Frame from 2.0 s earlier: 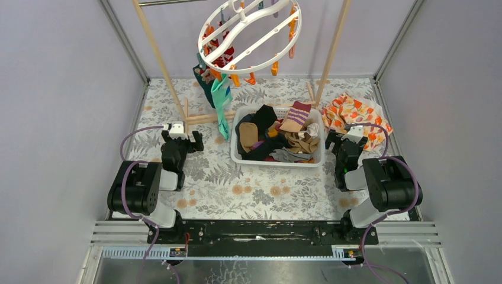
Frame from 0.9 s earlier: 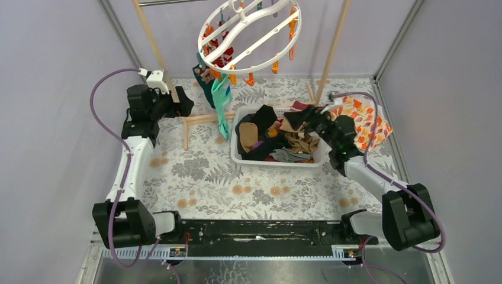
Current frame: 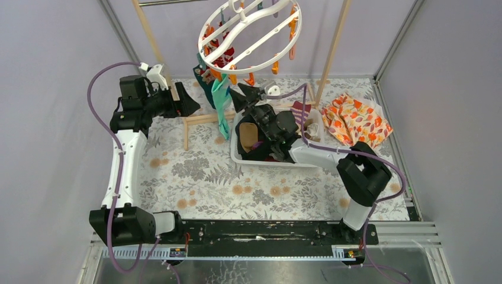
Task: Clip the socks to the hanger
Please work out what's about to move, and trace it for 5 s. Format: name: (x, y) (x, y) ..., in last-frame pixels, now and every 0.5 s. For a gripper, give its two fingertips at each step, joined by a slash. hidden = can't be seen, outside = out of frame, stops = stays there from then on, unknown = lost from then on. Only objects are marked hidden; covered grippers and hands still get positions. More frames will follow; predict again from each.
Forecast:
white round clip hanger: (249, 33) (249, 33) (247, 34) (242, 37) (240, 37) (242, 36) stops
robot's left gripper: (181, 106)/(199, 105) (182, 107)/(200, 106) (181, 103)/(199, 103) (200, 94)/(216, 96) (212, 79)/(224, 80) (216, 81)/(227, 81) (220, 81)/(228, 81) (225, 77)/(227, 77) (223, 74)/(225, 74) stops
robot's right gripper: (229, 88)/(238, 83) (228, 79)/(232, 76) (224, 81)/(228, 79) (221, 85)/(224, 82) (219, 87)/(223, 85) (217, 89)/(221, 87) (216, 89)/(220, 87) (215, 92)/(223, 87) (254, 106)/(277, 101) (301, 114)/(318, 119) (303, 110)/(313, 117)

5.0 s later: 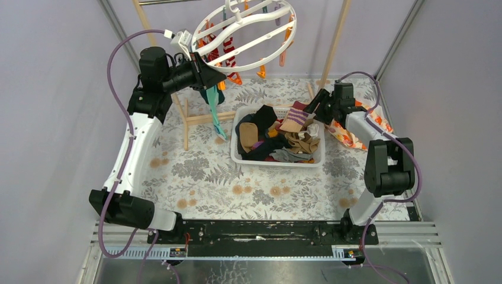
maroon, purple and tan striped sock: (295, 118) (294, 116) (293, 115) (284, 104) (264, 121) (237, 129) (235, 124) (232, 119) stops
robot's right gripper: (303, 110)/(313, 117) (302, 105)/(306, 109) (303, 100)/(303, 100) (287, 84)/(287, 84) (265, 95)/(265, 95) (234, 110)/(234, 110) (231, 99)/(231, 99) (231, 94)/(231, 94) stops

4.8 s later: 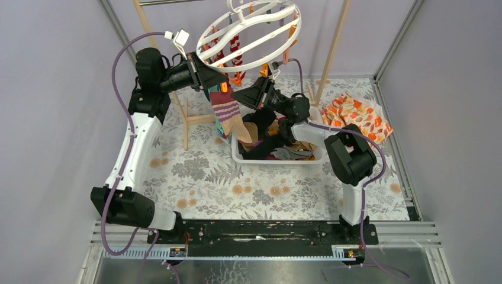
maroon, purple and tan striped sock: (230, 115) (231, 118) (230, 115) (232, 114) (234, 112) (237, 109) (238, 108) (237, 109) (231, 116) (227, 118) (225, 117)
robot's left gripper: (226, 77)/(228, 77) (227, 77)/(228, 77) (227, 78)/(228, 78) (227, 78)/(228, 78) (227, 78)/(228, 78) (227, 79)/(228, 79) (226, 78)/(229, 78) (220, 82)/(230, 84) (225, 110)/(230, 110) (226, 109)/(226, 109) (224, 110)/(224, 110)
robot's right gripper: (230, 94)/(230, 94) (230, 98)/(230, 98) (230, 95)/(230, 95) (234, 90)/(234, 90) (235, 88)/(235, 88) (236, 85)/(236, 85) (236, 84)/(236, 84) (236, 83)/(236, 83) (230, 89)/(230, 89) (244, 92)/(240, 93) (242, 81)/(237, 80)

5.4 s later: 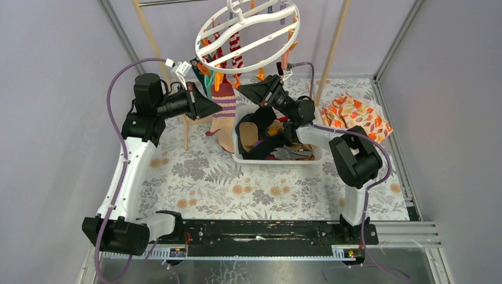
maroon, purple and tan striped sock: (224, 116) (218, 112) (219, 111) (216, 108) stops
robot's left gripper: (222, 108)/(222, 108) (208, 101)/(220, 103) (209, 92)/(223, 93) (214, 86)/(225, 83) (217, 79)/(224, 78) (215, 83)/(224, 80) (218, 81)/(223, 79) stops
robot's right gripper: (239, 86)/(237, 86) (235, 88)/(235, 87) (226, 91)/(228, 90) (221, 92)/(224, 90) (220, 92)/(223, 90) (219, 91)/(222, 90) (216, 94)/(224, 90) (255, 98)/(272, 96) (276, 128)/(290, 128) (276, 123)/(287, 123) (287, 129)/(300, 129)

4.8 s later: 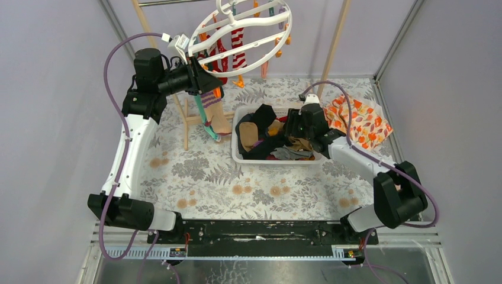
plain brown sock: (299, 139) (296, 137) (296, 134) (293, 131) (286, 141) (278, 158) (275, 170) (272, 173) (269, 176) stops
robot's right gripper: (284, 127)/(296, 127) (293, 138)/(296, 138) (295, 115)/(295, 115) (288, 111)/(288, 111) (284, 97)/(284, 97) (270, 130)/(270, 130) (265, 157)/(275, 155) (267, 152)/(276, 152) (258, 154)/(265, 156) (255, 151)/(260, 155) (252, 149)/(255, 152)

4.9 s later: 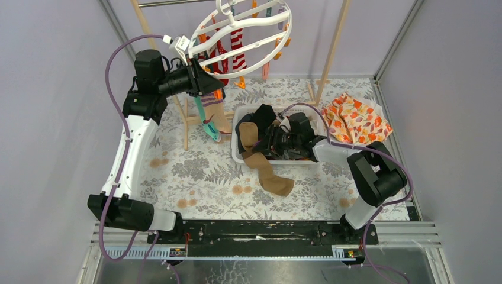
plain brown sock: (267, 175) (267, 174) (267, 175) (267, 176) (265, 174) (250, 151) (243, 138) (240, 134) (238, 131) stops
robot's right gripper: (253, 150)/(256, 153) (252, 148)/(254, 151) (254, 151)/(257, 153) (251, 151)/(254, 154) (251, 153)/(251, 153) (242, 116)/(242, 116) (238, 101)/(238, 101) (234, 100)/(234, 100) stops

